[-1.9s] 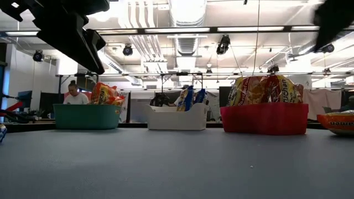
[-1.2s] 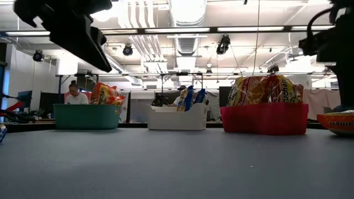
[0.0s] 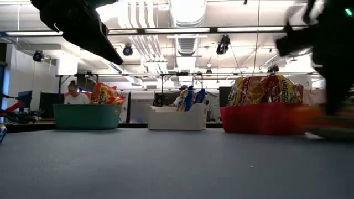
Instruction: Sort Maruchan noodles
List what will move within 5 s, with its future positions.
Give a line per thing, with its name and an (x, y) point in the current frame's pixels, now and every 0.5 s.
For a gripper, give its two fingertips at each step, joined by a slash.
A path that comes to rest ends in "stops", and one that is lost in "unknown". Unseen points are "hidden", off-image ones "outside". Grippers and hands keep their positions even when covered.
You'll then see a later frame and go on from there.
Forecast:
orange ramen packet: (326, 122) (185, 55) (159, 48) (130, 46) (103, 53) (98, 60) (98, 60) (98, 48) (145, 46) (179, 43) (184, 38)
robot's left gripper: (121, 62)/(120, 61) (129, 53)/(128, 51) (115, 31)/(113, 30) outside outside outside outside outside (92, 6)/outside (103, 18)/(107, 4) (110, 19)/outside
robot's right gripper: (331, 115)/(331, 115) (180, 35)/(180, 35) (157, 28)/(157, 28) (136, 35)/(136, 35) (106, 44)/(106, 44) (100, 57)/(100, 57) (96, 45)/(96, 45) (96, 41)/(96, 41) (140, 41)/(140, 41) (172, 41)/(172, 41) (184, 15)/(184, 15)

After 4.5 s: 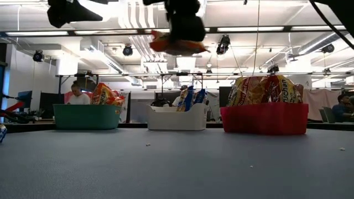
orange ramen packet: (179, 43) (184, 38) (190, 34) (195, 30) (196, 30) (197, 31) (196, 30) (194, 32) (175, 34) (155, 35) (132, 38)
robot's left gripper: (103, 18)/(107, 4) (110, 19)/outside (124, 13)/outside (155, 37)/(155, 17) (178, 37)/(179, 16) (182, 33)/(182, 15) (182, 31)/(183, 19) (182, 29)/(182, 20) (176, 29)/(176, 21) (158, 27)/(159, 20) (130, 32)/(133, 28)
robot's right gripper: (172, 41)/(172, 41) (184, 15)/(184, 15) (193, 30)/(193, 30) (193, 32)/(193, 32) (193, 31)/(192, 31) (193, 33)/(193, 33) (193, 34)/(193, 34) (193, 38)/(190, 29) (193, 25)/(193, 12) (210, 4)/outside (176, 22)/(176, 19)

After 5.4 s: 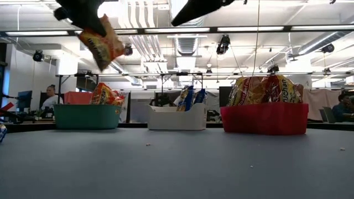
orange ramen packet: (101, 43) (85, 54) (83, 73) (83, 85) (83, 97) (82, 102) stops
blue and yellow ramen packet: (1, 133) (1, 133) (1, 133) (1, 133) (1, 133) (1, 133) (1, 133) (1, 133) (1, 133) (28, 132) (73, 129)
robot's left gripper: (101, 36)/(105, 36) (86, 48)/(90, 49) (85, 66)/(88, 68) (87, 88)/(90, 90) (85, 86)/(90, 90) (90, 67)/(96, 69) (103, 52)/(106, 51) (36, 54)/(16, 44) outside outside (99, 89)/(99, 89)
robot's right gripper: (173, 26)/(172, 26) (192, 26)/(192, 27) (203, 22)/(202, 24) stops

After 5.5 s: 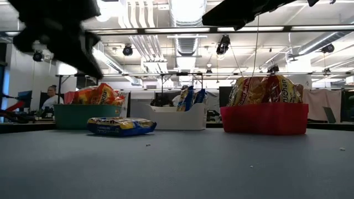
blue and yellow ramen packet: (121, 127) (121, 127) (121, 127) (122, 126) (123, 122) (128, 127) (128, 127) (131, 127) (180, 128) stops
robot's left gripper: (101, 75)/(101, 75) (108, 98)/(110, 99) (110, 107)/(114, 106) (107, 120)/(112, 120) (114, 124)/(114, 124) (125, 99)/(125, 99) (115, 116)/(115, 116) (110, 118)/(110, 118) (137, 108)/(137, 108) (151, 100)/(151, 100) (149, 131)/(149, 131)
robot's right gripper: (201, 22)/(201, 25) (201, 22)/(201, 25) (201, 23)/(201, 26) (201, 23)/(201, 26) (201, 23)/(201, 26) (201, 23)/(201, 26) (201, 23)/(201, 26) (201, 23)/(201, 26) (201, 23)/(202, 29) (209, 47)/(212, 56) (196, 82)/(203, 90)

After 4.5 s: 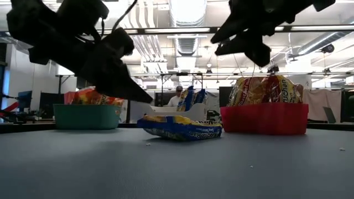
blue and yellow ramen packet: (180, 128) (178, 129) (178, 124) (176, 124) (175, 123) (173, 120) (170, 115) (165, 110) (163, 105) stops
robot's left gripper: (150, 99)/(150, 99) (150, 130)/(150, 130) (138, 144)/(138, 144) (135, 147)/(135, 147) (136, 146)/(136, 146) (137, 146)/(137, 146) (138, 144)/(138, 144) (132, 110)/(132, 110) (134, 76)/(131, 69) (147, 87)/(145, 77) (150, 91)/(149, 86)
robot's right gripper: (210, 45)/(213, 55) (200, 83)/(207, 90) (199, 94)/(212, 103) (195, 105)/(217, 116) (185, 106)/(207, 125) (167, 105)/(185, 126) (171, 110)/(181, 121) (169, 104)/(176, 110) (163, 95)/(168, 97) stops

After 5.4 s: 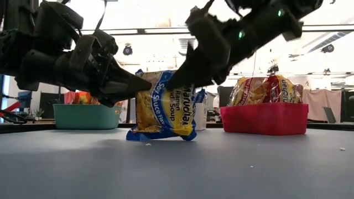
blue and yellow ramen packet: (164, 106) (152, 73) (150, 59) (163, 75) (166, 88) (166, 99) (178, 100) (176, 98) stops
robot's left gripper: (150, 90)/(149, 86) (143, 55)/(145, 52) (140, 48)/(145, 47) (154, 68)/(159, 66) (158, 79)/(164, 78) (158, 85)/(167, 85) (175, 85)/(185, 84) (169, 97)/(178, 101) (165, 93)/(172, 98) (162, 94)/(164, 97) (167, 103)/(167, 103)
robot's right gripper: (164, 89)/(171, 92) (188, 38)/(193, 45) (203, 26)/(207, 30) (214, 39)/(217, 41) (219, 39)/(221, 41) stops

